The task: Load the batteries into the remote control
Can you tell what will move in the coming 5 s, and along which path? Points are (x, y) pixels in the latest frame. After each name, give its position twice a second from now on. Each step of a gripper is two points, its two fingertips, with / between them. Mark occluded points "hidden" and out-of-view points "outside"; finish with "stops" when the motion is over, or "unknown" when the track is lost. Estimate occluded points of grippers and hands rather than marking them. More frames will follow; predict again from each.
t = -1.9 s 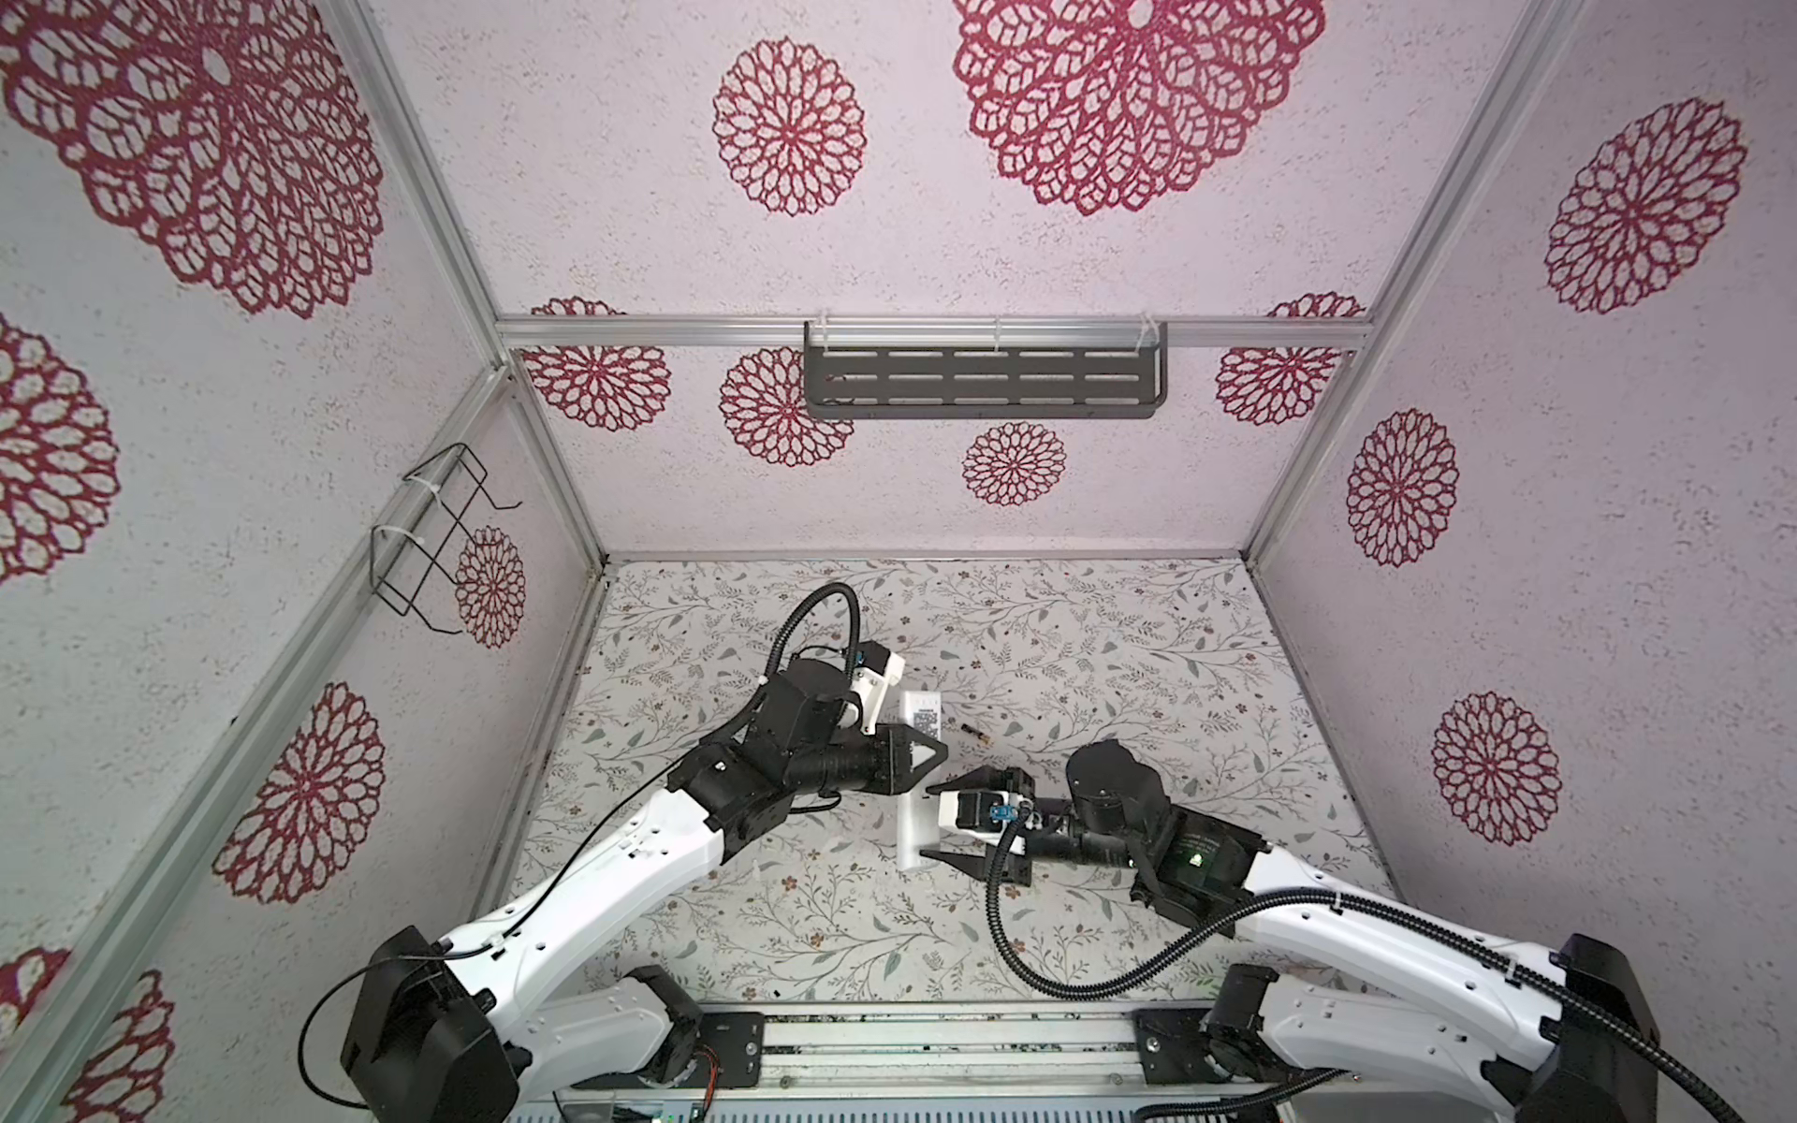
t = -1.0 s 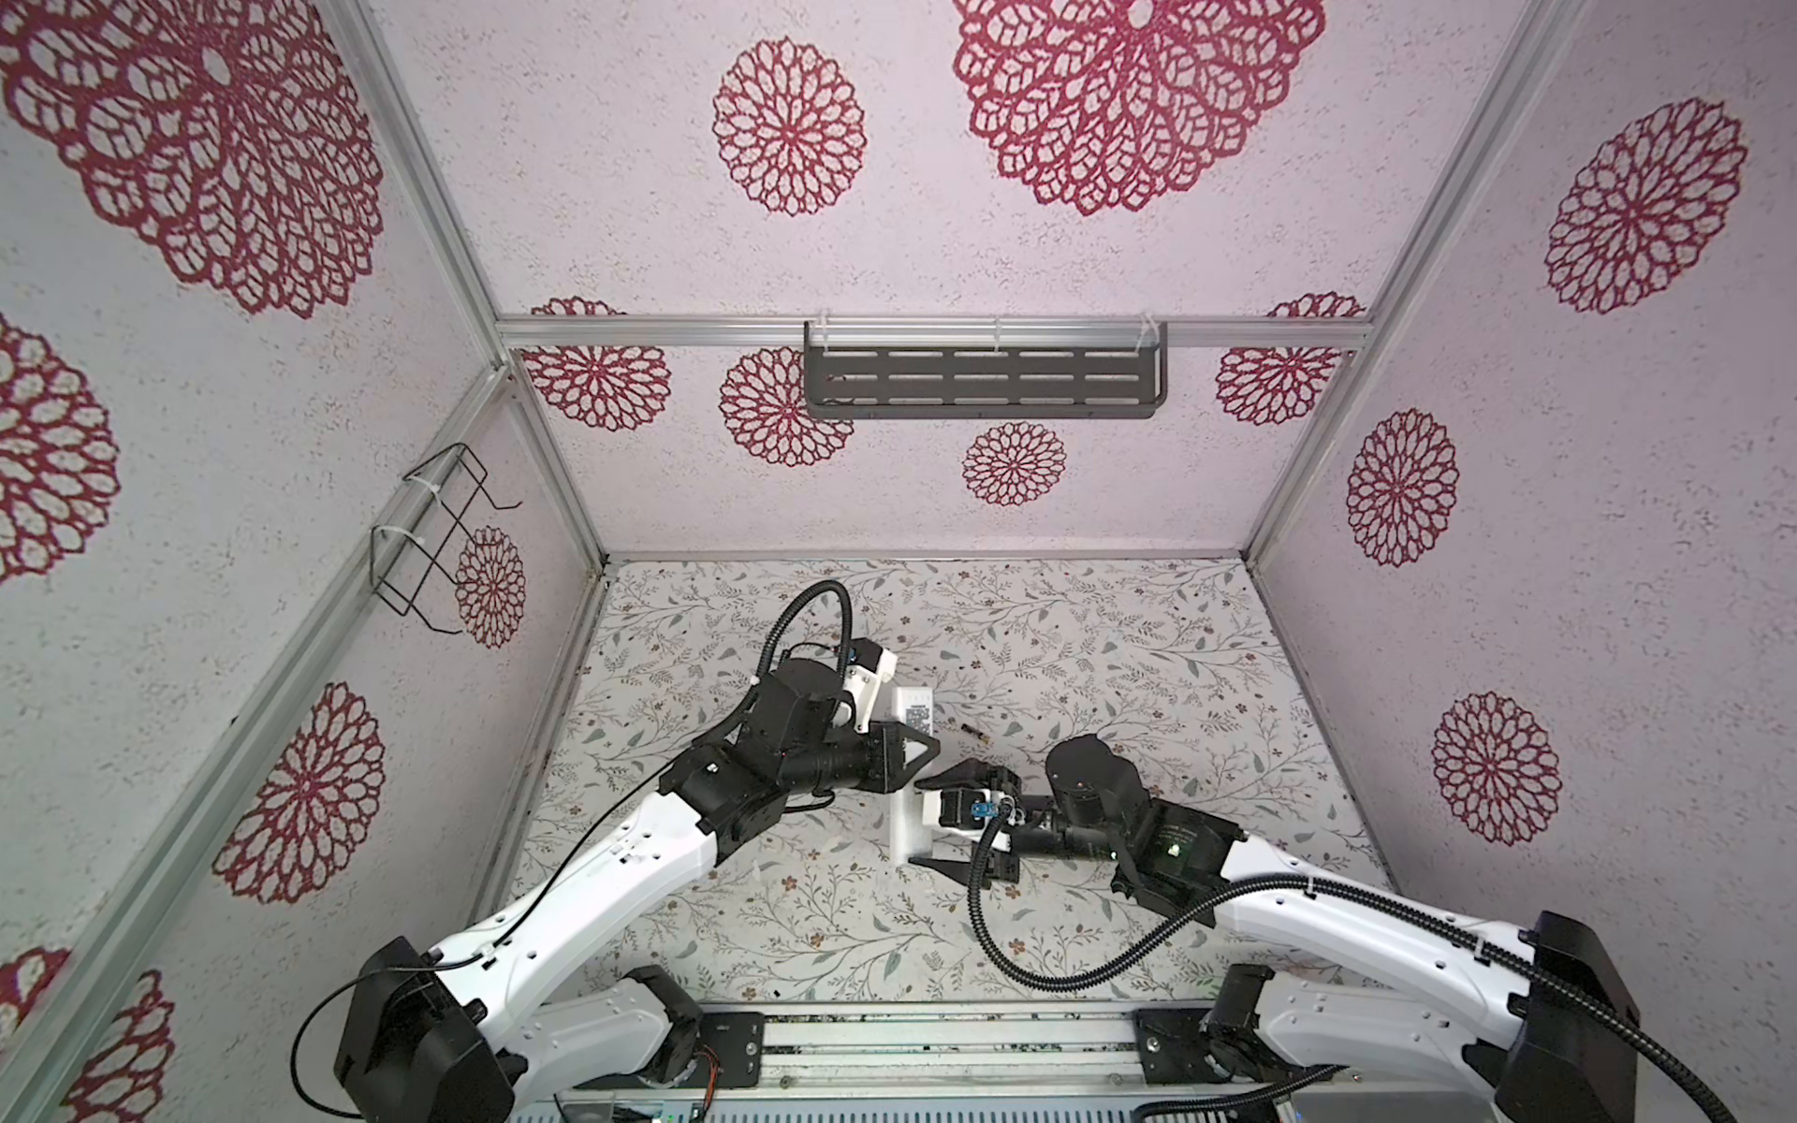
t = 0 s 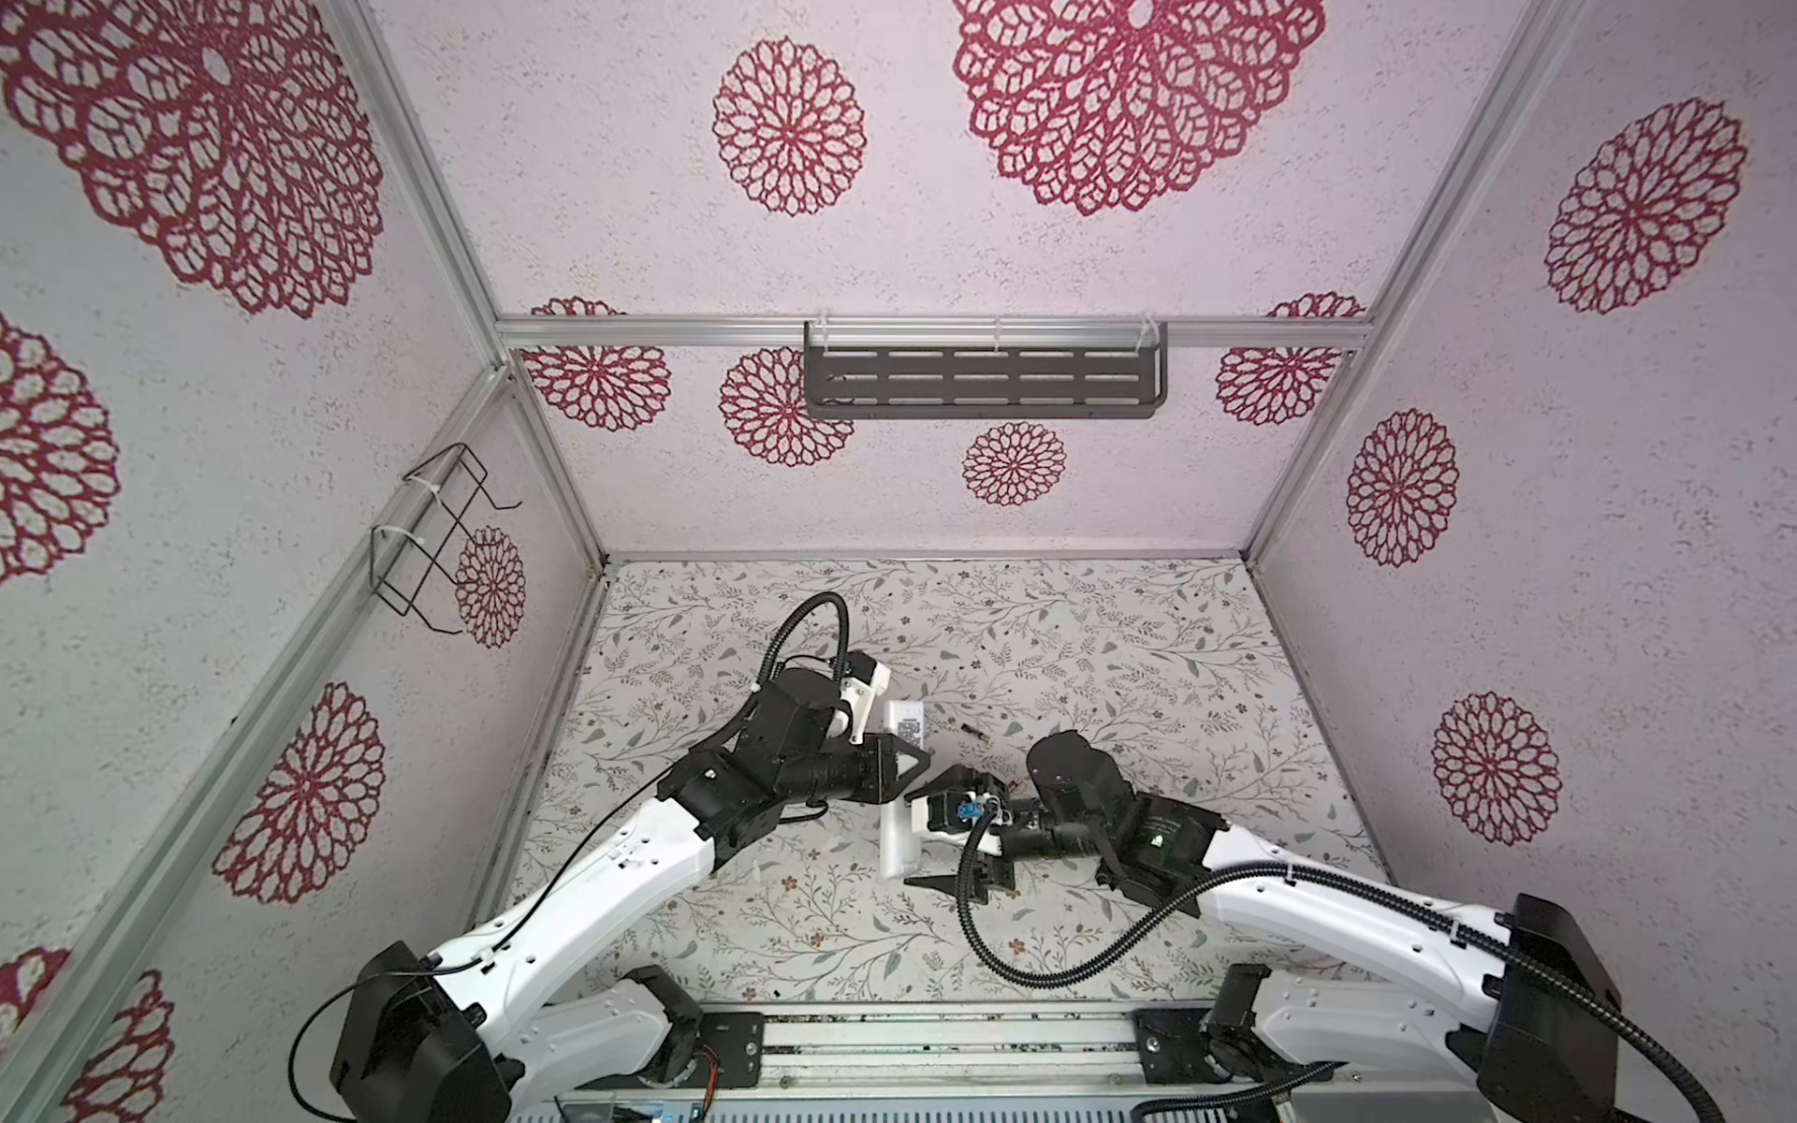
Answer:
robot's right gripper: (906, 884)/(906, 805) (905, 885)/(903, 818) (907, 885)/(904, 826) (919, 917)/(910, 848) (918, 890)/(921, 802) (910, 880)/(913, 793) (908, 882)/(907, 803) (913, 895)/(908, 819) (920, 917)/(909, 847) (929, 915)/(921, 831) (919, 884)/(921, 796)

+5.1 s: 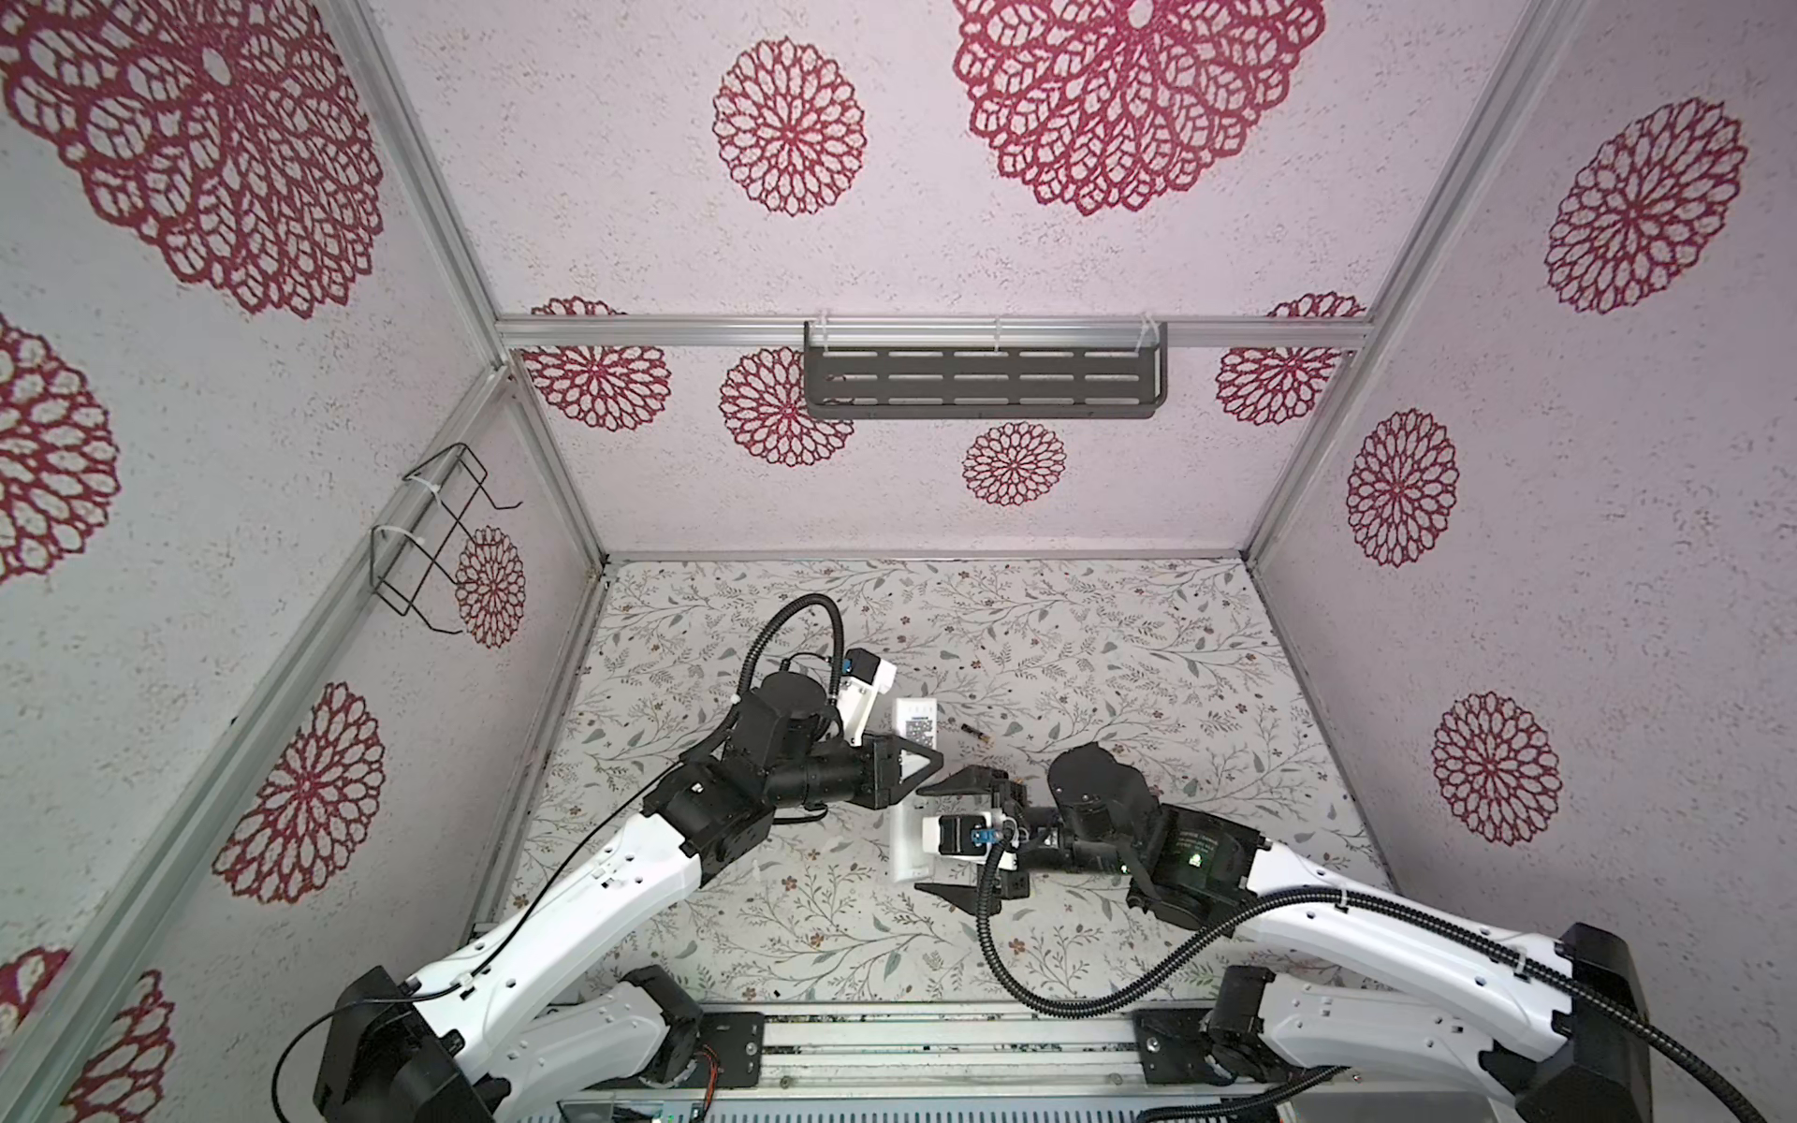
robot's right gripper: (917, 884)/(919, 796) (916, 887)/(916, 803) (909, 880)/(910, 795) (904, 884)/(905, 804) (906, 898)/(903, 822) (908, 904)/(903, 831) (910, 908)/(903, 836) (912, 912)/(905, 840) (921, 943)/(907, 871) (921, 913)/(916, 824) (910, 893)/(910, 809)

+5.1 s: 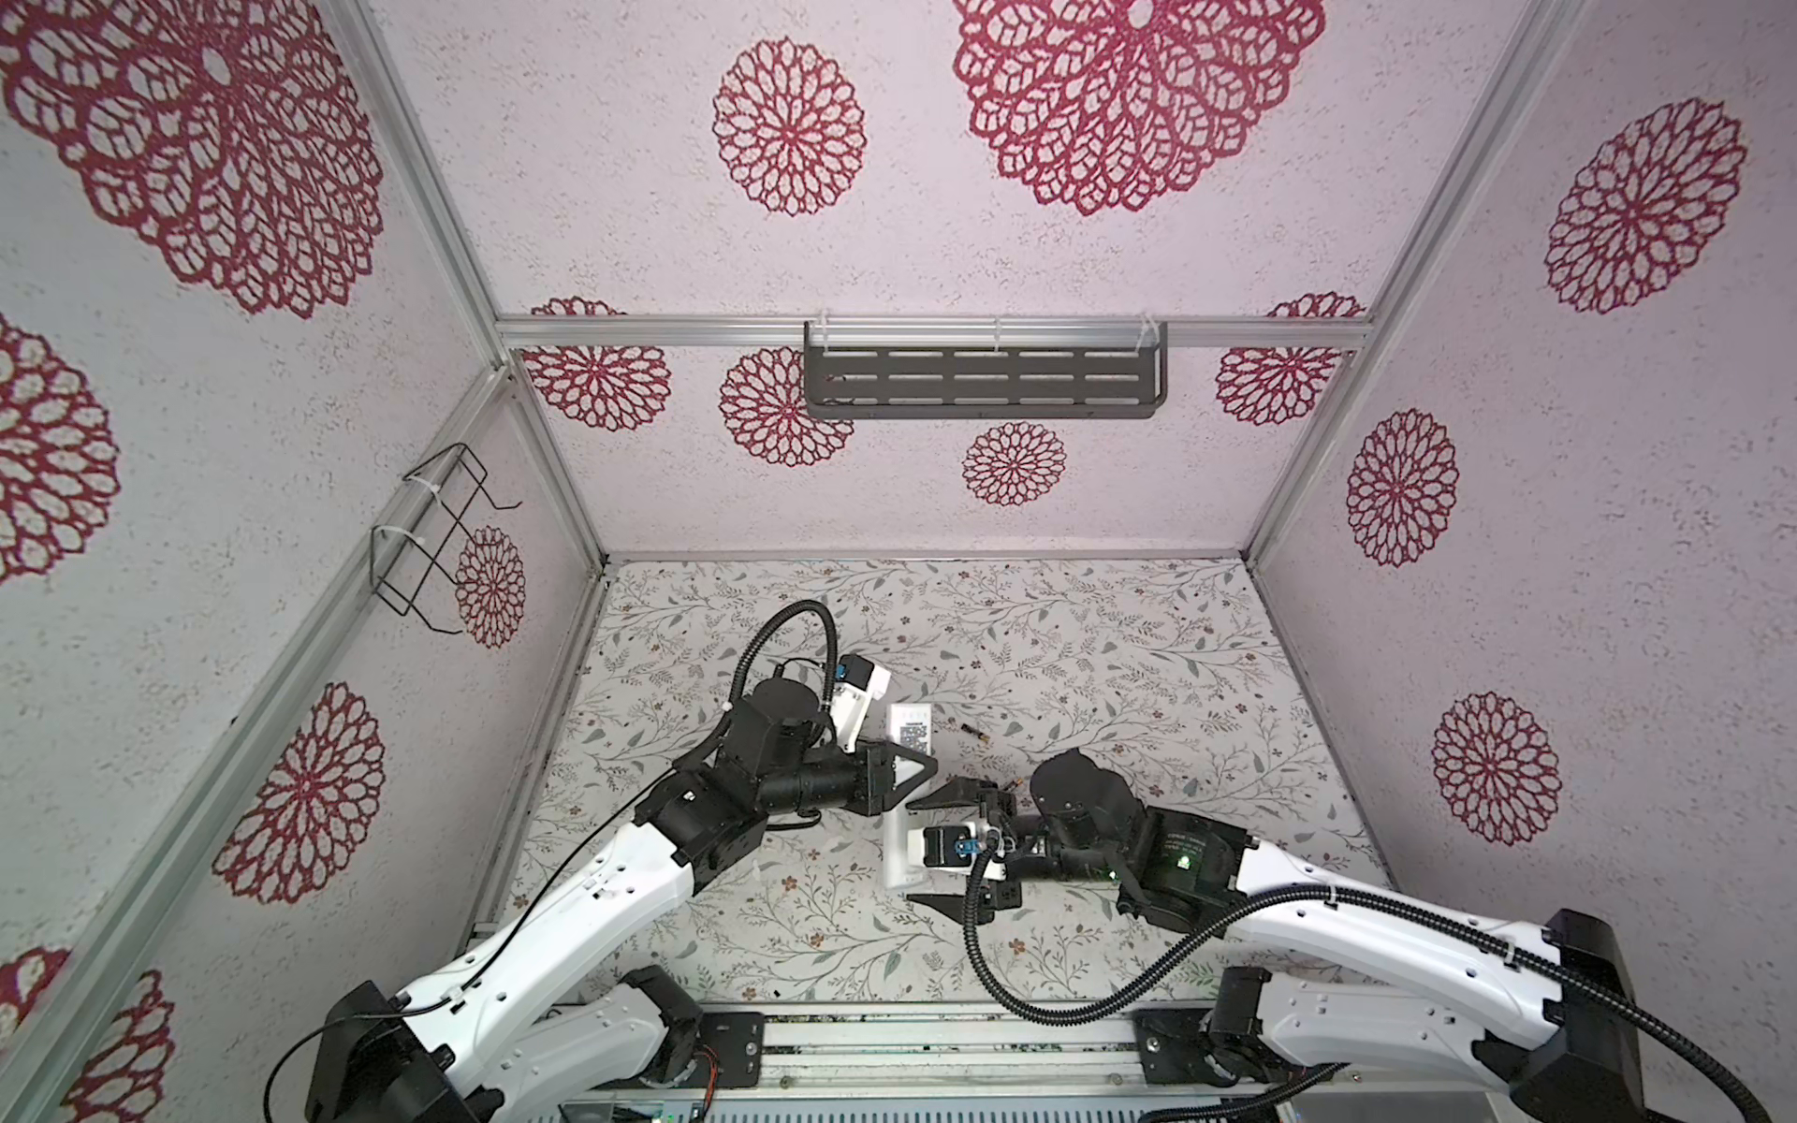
robot's left gripper: (926, 766)/(937, 768) (919, 769)/(930, 770) (914, 770)/(925, 771) (911, 785)/(922, 786) (912, 797)/(923, 798) (917, 804)/(927, 805) (922, 774)/(932, 776) stops
robot's right gripper: (910, 893)/(910, 809) (905, 892)/(904, 811) (902, 896)/(899, 816) (902, 909)/(895, 833) (904, 906)/(895, 848) (908, 909)/(898, 857) (920, 952)/(905, 906) (927, 917)/(918, 838) (914, 898)/(913, 809) stops

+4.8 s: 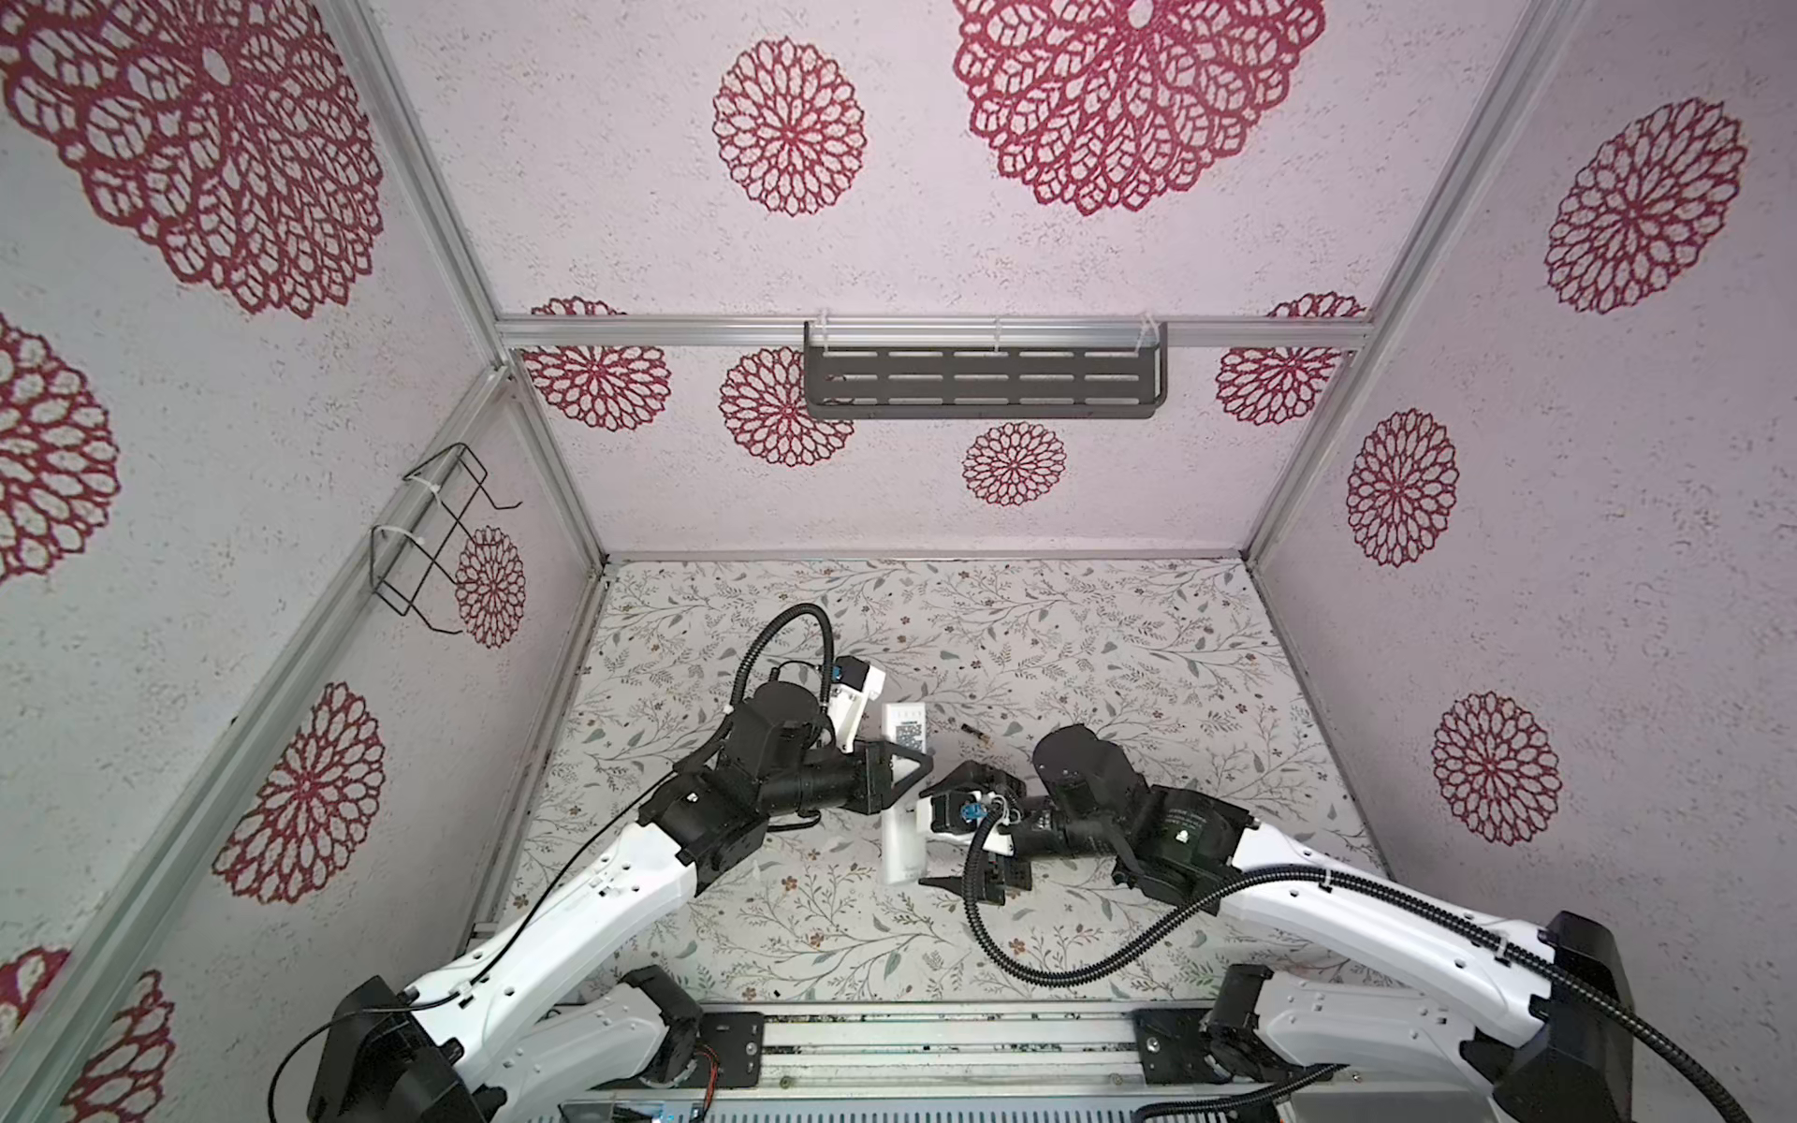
robot's left gripper: (921, 764)/(931, 765) (921, 765)/(931, 767) (916, 763)/(926, 764) (912, 763)/(922, 764) (907, 762)/(918, 763) (903, 778)/(914, 779) (902, 793)/(913, 794) (905, 799)/(916, 801) (909, 767)/(920, 769) stops
robot's right gripper: (922, 879)/(923, 798) (917, 890)/(912, 809) (910, 886)/(906, 804) (904, 888)/(901, 801) (899, 887)/(896, 804) (897, 900)/(888, 825) (898, 906)/(887, 843) (897, 899)/(888, 851) (908, 939)/(893, 884) (906, 899)/(901, 821) (898, 872)/(898, 797)

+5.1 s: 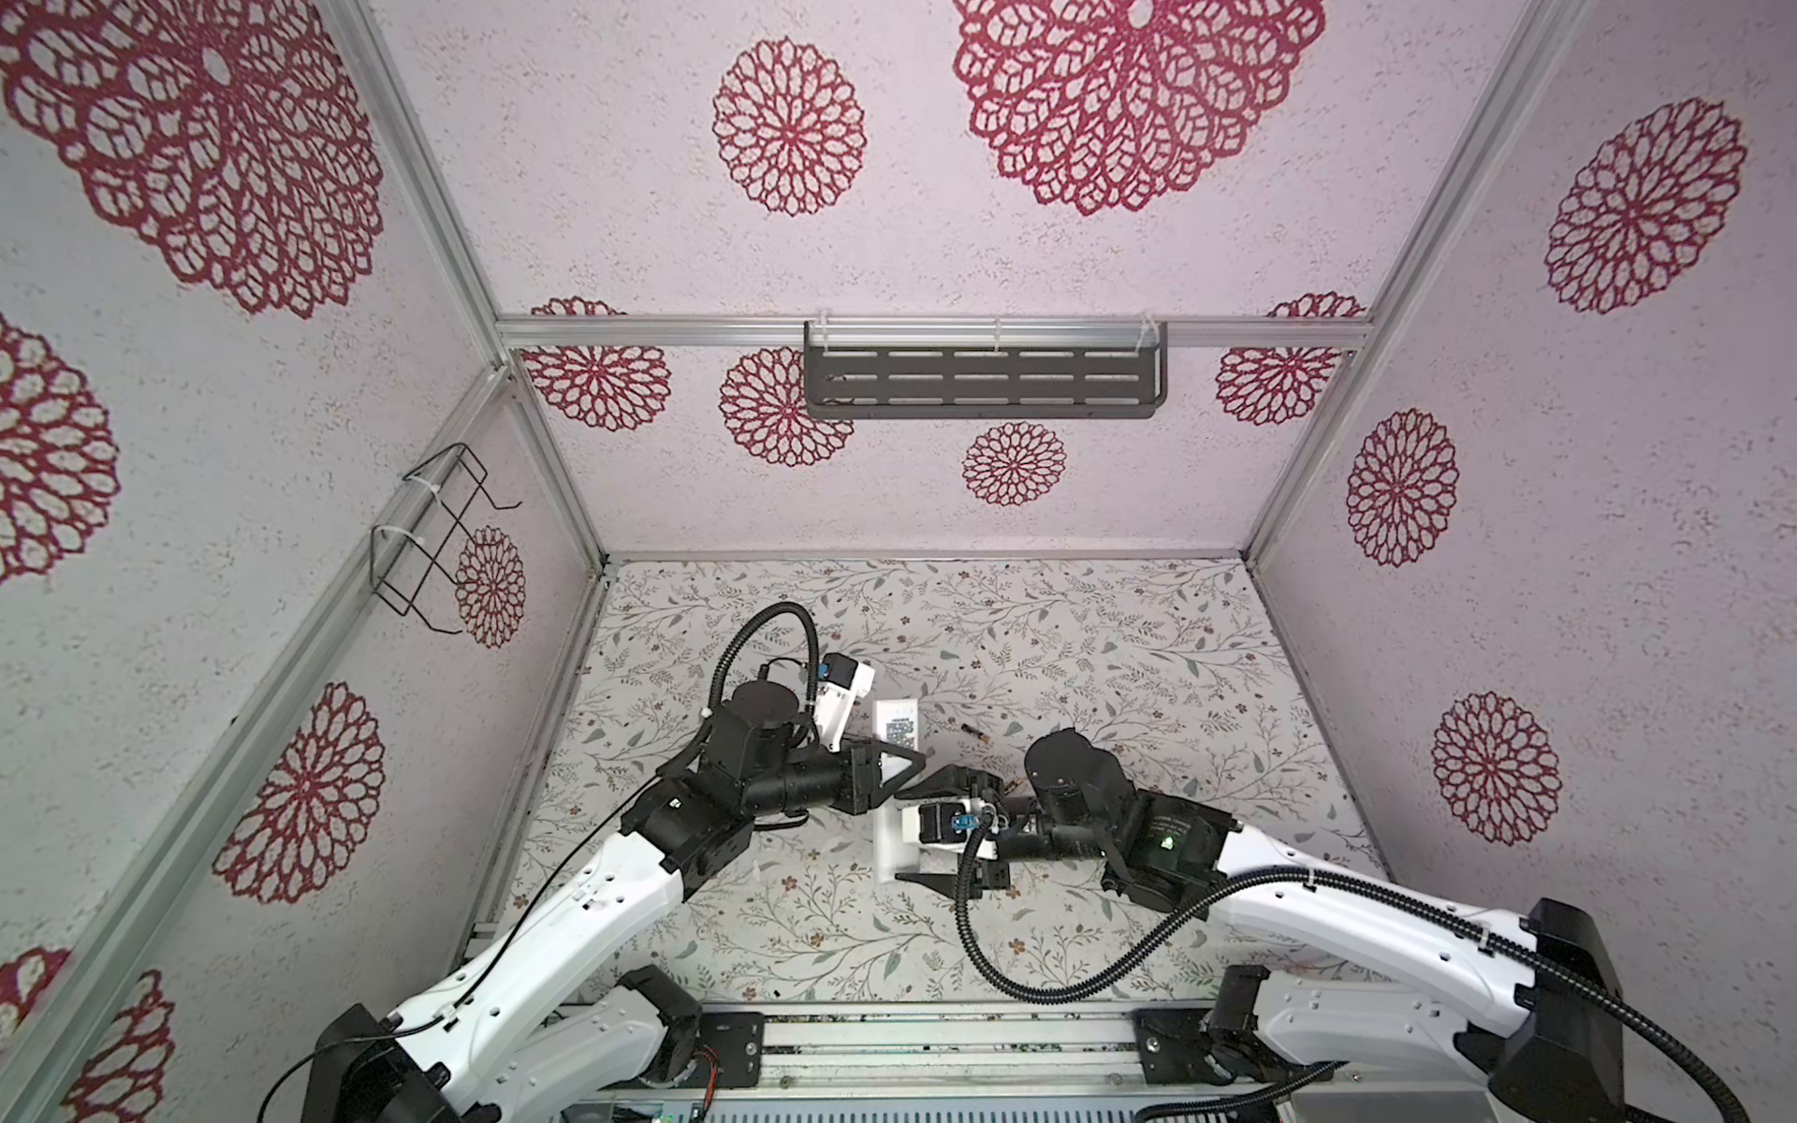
white remote control: (896, 789) (894, 791) (888, 799) (884, 808) (887, 815) (890, 824) (887, 803) (878, 791) (849, 780) stops
robot's left gripper: (914, 761)/(924, 763) (912, 763)/(922, 765) (906, 771)/(916, 773) (903, 779)/(913, 780) (903, 787)/(914, 788) (907, 794)/(917, 795) (908, 776)/(918, 778) (899, 762)/(910, 764) (851, 748)/(864, 745) stops
robot's right gripper: (898, 873)/(898, 798) (902, 878)/(900, 806) (897, 886)/(892, 817) (894, 891)/(886, 826) (897, 897)/(887, 837) (900, 900)/(890, 847) (912, 924)/(897, 871) (917, 914)/(904, 844) (911, 798)/(943, 749) (880, 795)/(911, 765) (864, 809)/(890, 781)

